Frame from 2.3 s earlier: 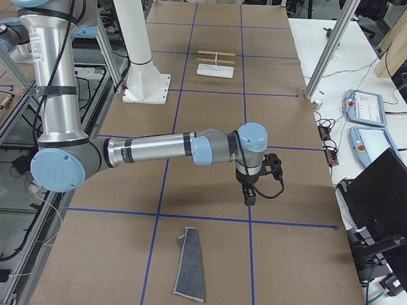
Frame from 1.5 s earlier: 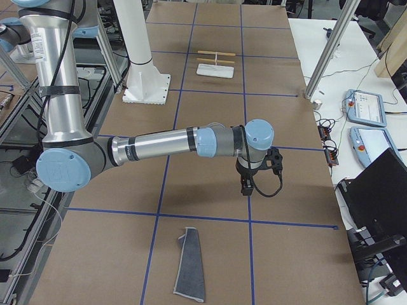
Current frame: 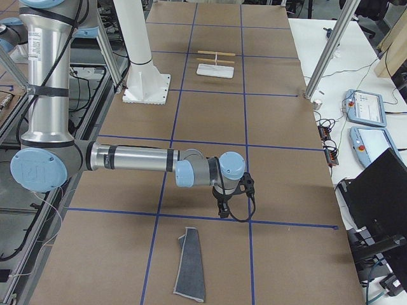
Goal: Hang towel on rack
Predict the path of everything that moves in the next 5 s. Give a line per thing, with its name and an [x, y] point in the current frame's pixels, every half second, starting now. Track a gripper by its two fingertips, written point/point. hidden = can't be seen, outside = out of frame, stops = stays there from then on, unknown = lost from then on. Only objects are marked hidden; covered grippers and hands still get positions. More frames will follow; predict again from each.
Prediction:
dark grey towel: [190, 267] [190, 267] [190, 267] [190, 267] [190, 267] [190, 267] [194, 260] [210, 228] [226, 196] [230, 157] [230, 116]
robot's left gripper: outside outside outside outside outside outside outside outside [238, 3]/[241, 5] [244, 17]/[252, 17] [242, 25]/[254, 23]
robot's right gripper: [216, 193]/[221, 214] [205, 206]/[214, 225] [201, 215]/[213, 232] [197, 223]/[209, 237] [189, 229]/[201, 244] [187, 234]/[196, 246] [190, 242]/[191, 243] [204, 230]/[205, 230] [234, 186]/[234, 186] [248, 131]/[248, 131] [241, 84]/[241, 85]

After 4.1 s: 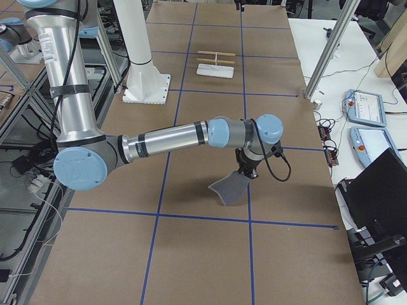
dark grey towel: [230, 187] [230, 146] [230, 105] [229, 82] [227, 76] [226, 72] [225, 71] [226, 71] [228, 71] [226, 69] [224, 66]
robot's left gripper: [240, 8]/[244, 9] [245, 19]/[253, 19] [241, 27]/[253, 26] [233, 39]/[245, 37] [228, 47]/[241, 45] [229, 49]/[242, 46] [230, 49]/[242, 47] [232, 51]/[238, 50] [234, 51]/[235, 51] [232, 52]/[233, 52] [229, 52]/[229, 52]
robot's right gripper: [240, 172]/[240, 172] [247, 116]/[247, 116] [238, 78]/[238, 78] [231, 64]/[231, 64] [229, 58]/[229, 59] [228, 57]/[228, 57] [228, 55]/[228, 55] [228, 55]/[228, 55] [228, 53]/[229, 55] [226, 54]/[231, 66] [230, 69]/[235, 82]

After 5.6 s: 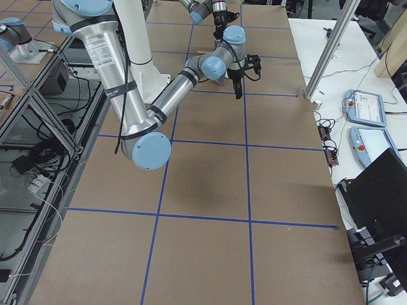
robot's left gripper: [225, 46]/[225, 46] [224, 43]/[225, 43] [226, 40]/[226, 40] [225, 40]/[225, 40] [224, 41]/[225, 41] [222, 41]/[227, 40] [229, 32]/[236, 32] [235, 17]/[236, 20] [234, 5]/[233, 10] [233, 1]/[230, 5] outside/[231, 3]
robot's right gripper: [235, 84]/[238, 98] [240, 93]/[242, 107] [242, 95]/[244, 110] [242, 96]/[245, 111] [243, 97]/[245, 111] [243, 98]/[245, 112] [244, 107]/[246, 121] [246, 131]/[250, 146] [248, 156]/[253, 174] [248, 176]/[253, 196] [241, 184]/[246, 205]

